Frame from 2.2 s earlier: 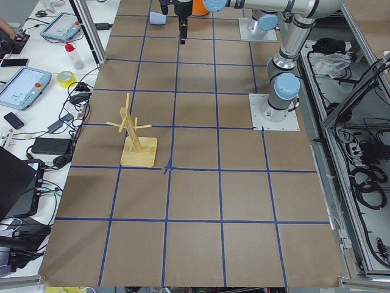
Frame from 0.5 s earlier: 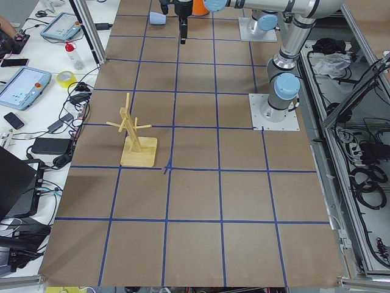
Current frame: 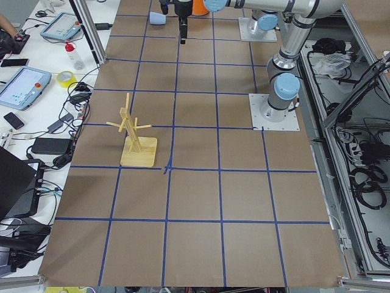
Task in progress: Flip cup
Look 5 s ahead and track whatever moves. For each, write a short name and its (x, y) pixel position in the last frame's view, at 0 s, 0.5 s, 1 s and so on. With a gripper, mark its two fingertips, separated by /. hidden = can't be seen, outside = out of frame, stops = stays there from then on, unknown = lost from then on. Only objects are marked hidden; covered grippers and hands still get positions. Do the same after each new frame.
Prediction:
robot's right gripper: outside outside (161, 2)/outside (157, 16)/(158, 8) (156, 22)/(157, 14) (155, 25)/(155, 17) (154, 26)/(154, 18) (156, 27)/(154, 19) (156, 27)/(155, 20) (156, 26)/(155, 22) (155, 23)/(155, 21)

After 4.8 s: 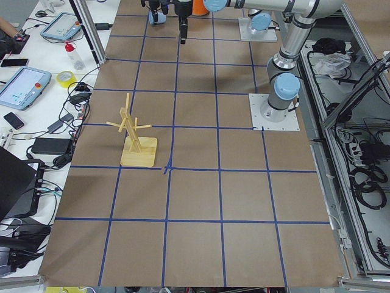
light blue cup: (157, 18) (157, 17) (159, 26) (162, 36) (168, 48) (175, 58) (177, 62) (178, 65) stops
robot's right gripper: (155, 24)/(155, 22) (155, 24)/(154, 22) (156, 30)/(154, 28) (162, 41)/(159, 39) (171, 53)/(167, 52) (179, 64)/(175, 63) (181, 69)/(177, 69) (181, 70)/(177, 70) stops

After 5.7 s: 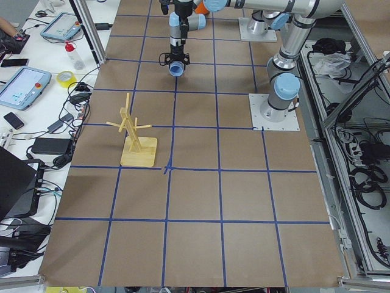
light blue cup: (176, 68) (176, 67) (176, 67) (175, 67) (175, 67) (175, 67) (175, 67) (175, 67) (175, 67) (175, 67) (164, 56)
robot's left gripper: (183, 44)/(182, 32) (183, 44)/(182, 32) (180, 48)/(178, 34) (175, 60)/(174, 45) (177, 67)/(177, 52) (177, 71)/(177, 56) (174, 71)/(173, 57) (174, 67)/(173, 54) (176, 69)/(175, 56) (176, 66)/(175, 59) (170, 48)/(169, 47)
robot's right gripper: (185, 71)/(172, 70) (183, 68)/(170, 67) (183, 54)/(170, 53) (182, 31)/(169, 29) (190, 8)/(178, 6) outside outside outside outside outside outside

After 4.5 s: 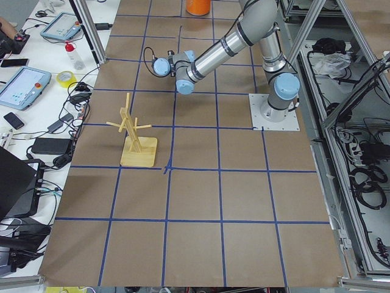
light blue cup: (175, 67) (164, 57) (154, 49) (151, 73) (148, 93) (147, 96) (147, 98) (148, 100) stops
robot's left gripper: (176, 66)/(175, 59) (170, 48)/(170, 47) (154, 42)/(153, 42) (147, 66)/(147, 65) (150, 86)/(150, 85) (148, 89)/(148, 88) (150, 92)/(150, 92) (150, 93)/(150, 92) (150, 96)/(151, 93) (147, 94)/(151, 83) (157, 68)/(160, 56)

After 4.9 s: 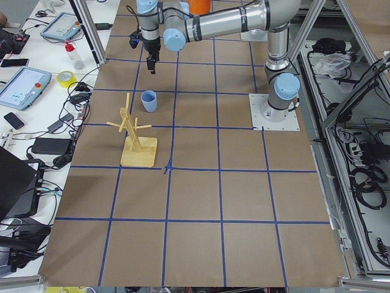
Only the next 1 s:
robot's left gripper: (153, 75)/(157, 63) (171, 51)/(174, 39) (184, 49)/(184, 38)

